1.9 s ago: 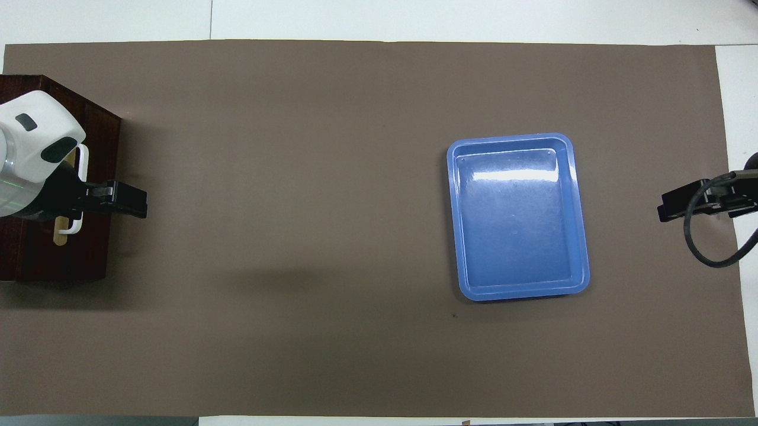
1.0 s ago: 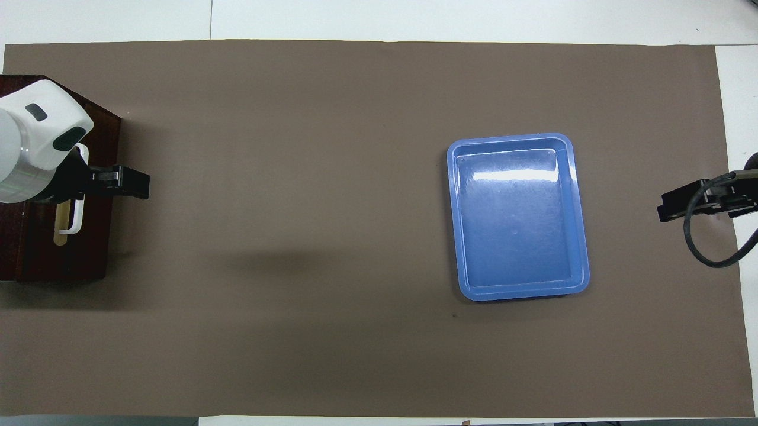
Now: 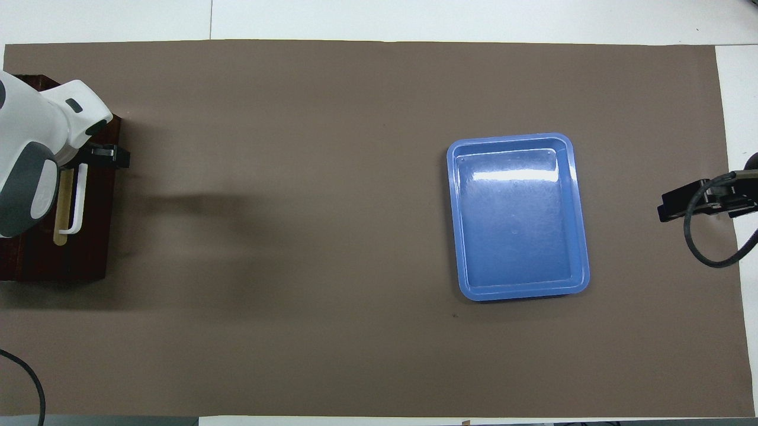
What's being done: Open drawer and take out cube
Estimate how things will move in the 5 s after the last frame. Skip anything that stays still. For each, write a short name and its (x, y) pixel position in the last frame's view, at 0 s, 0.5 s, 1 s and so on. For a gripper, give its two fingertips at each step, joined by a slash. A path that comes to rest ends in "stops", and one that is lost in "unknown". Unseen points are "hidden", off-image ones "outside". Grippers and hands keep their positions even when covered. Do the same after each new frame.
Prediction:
wooden drawer with white handle: (59, 183) (59, 183) (64, 183) (73, 183) (78, 183) stops
robot's left gripper: (114, 163)/(58, 159) (126, 177)/(72, 172) (149, 185)/(97, 176) (180, 189)/(131, 177) (189, 193)/(141, 179) (192, 190)/(139, 177) (152, 185)/(88, 178) (79, 167)/(20, 199) (65, 172)/(30, 222) (66, 169)/(50, 220) (65, 168)/(54, 218)

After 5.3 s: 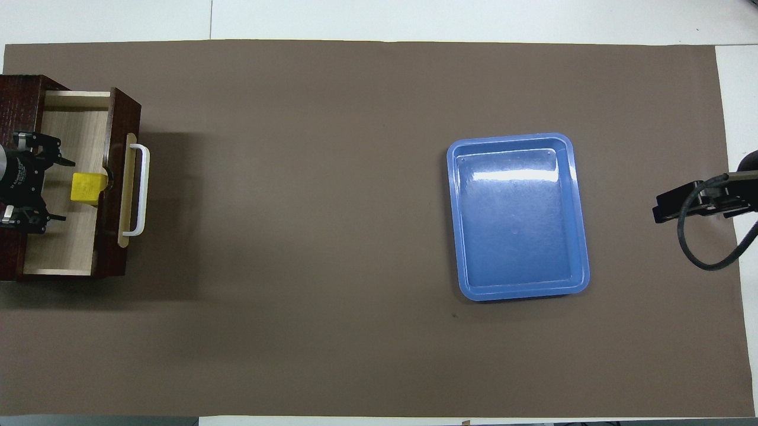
yellow cube: (88, 188) (88, 189) (88, 192) (86, 197) (76, 190) (112, 170) (229, 176) (292, 176) (303, 171) stops
robot's left gripper: (66, 166)/(58, 216) (77, 174)/(70, 222) (81, 175)/(75, 222) (83, 184)/(79, 212) (64, 174)/(60, 204) (88, 151)/(83, 184) (217, 159)/(218, 192) (285, 163)/(288, 195) (286, 157)/(289, 188) stops
robot's right gripper: (724, 209)/(659, 214) (723, 210)/(658, 215) (723, 210)/(658, 215) (723, 210)/(658, 215) (723, 210)/(658, 215) (723, 212)/(657, 214) (698, 226)/(636, 215) (593, 248)/(552, 206) (465, 234)/(445, 184) (388, 231)/(378, 182) (335, 207)/(330, 157)

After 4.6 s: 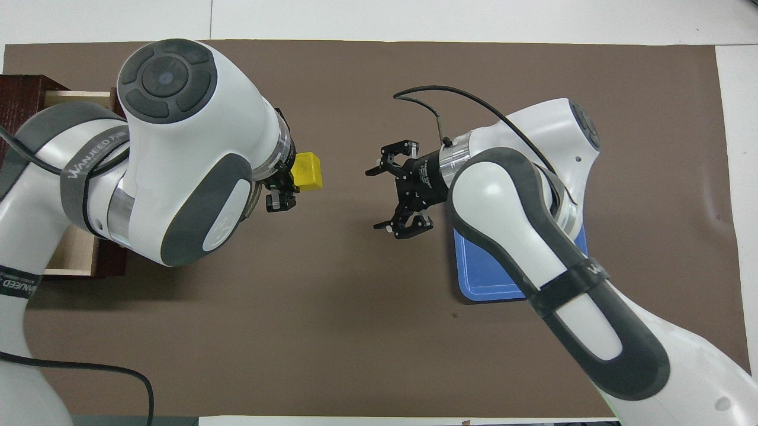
yellow cube: (306, 170) (307, 172) (310, 174) (313, 186) (311, 190) (310, 187) (314, 185) (327, 176) (359, 157) (428, 140) (479, 158)
robot's left gripper: (289, 157)/(292, 188) (291, 159)/(294, 189) (292, 159)/(295, 190) (297, 173)/(299, 203) (297, 177)/(298, 208) (293, 174)/(294, 204) (296, 172)/(298, 203) (299, 167)/(301, 204) (290, 160)/(293, 214) (276, 164)/(272, 217) (226, 168)/(214, 217)
robot's right gripper: (375, 224)/(367, 175) (335, 205)/(330, 155) (324, 206)/(317, 155) (320, 210)/(312, 158) (319, 210)/(311, 161) (313, 206)/(309, 176) (317, 204)/(313, 174) (327, 199)/(323, 169) (352, 182)/(350, 153) (442, 152)/(440, 124) (481, 171)/(478, 145)

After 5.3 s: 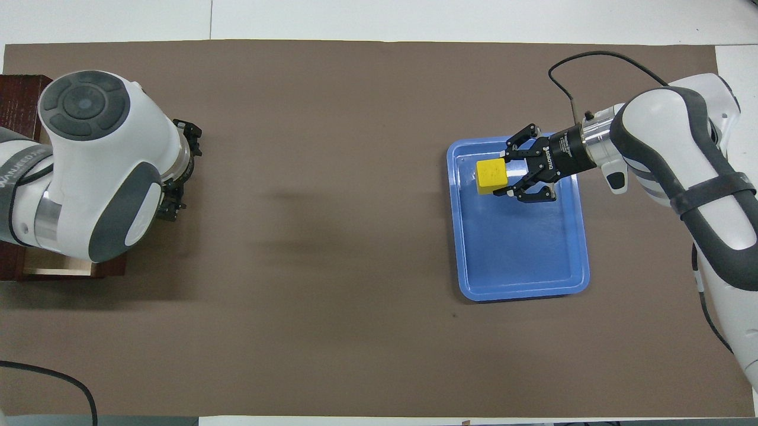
wooden drawer with white handle: (82, 183) (82, 183) (75, 183) (68, 183) (68, 183) (68, 183) (63, 183) stops
yellow cube: (491, 176) (496, 212) (500, 228) (501, 238) (497, 254) (492, 260) stops
robot's left gripper: (193, 155)/(179, 203) (140, 143)/(120, 189) (103, 140)/(79, 185) (84, 144)/(56, 188) (90, 148)/(64, 194) (102, 156)/(88, 204) (76, 155)/(64, 203) (67, 152)/(54, 200) (126, 131)/(104, 181) (145, 140)/(97, 183) (107, 164)/(42, 178)
robot's right gripper: (494, 192)/(489, 167) (501, 228)/(494, 204) (503, 243)/(496, 219) (505, 251)/(497, 227) (502, 267)/(494, 244) (496, 272)/(488, 249) (498, 278)/(486, 244) (504, 258)/(492, 216) (551, 230)/(526, 188) (614, 206)/(569, 180) (689, 201)/(631, 191)

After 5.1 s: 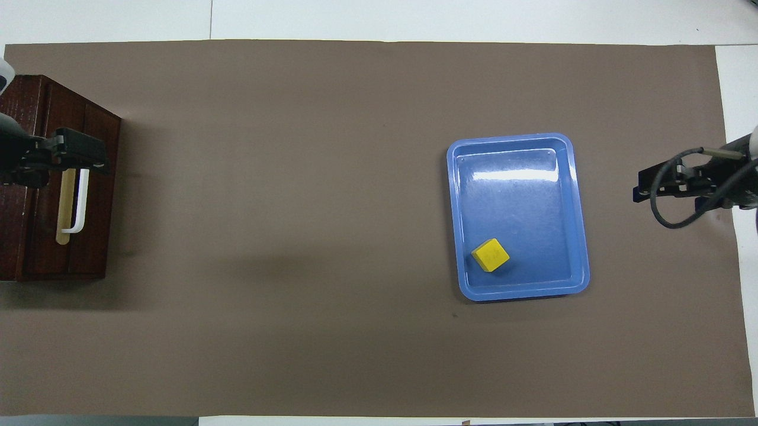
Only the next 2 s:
robot's right gripper: (696, 204)/(638, 195) (730, 224)/(660, 224) (738, 220)/(668, 220) stops

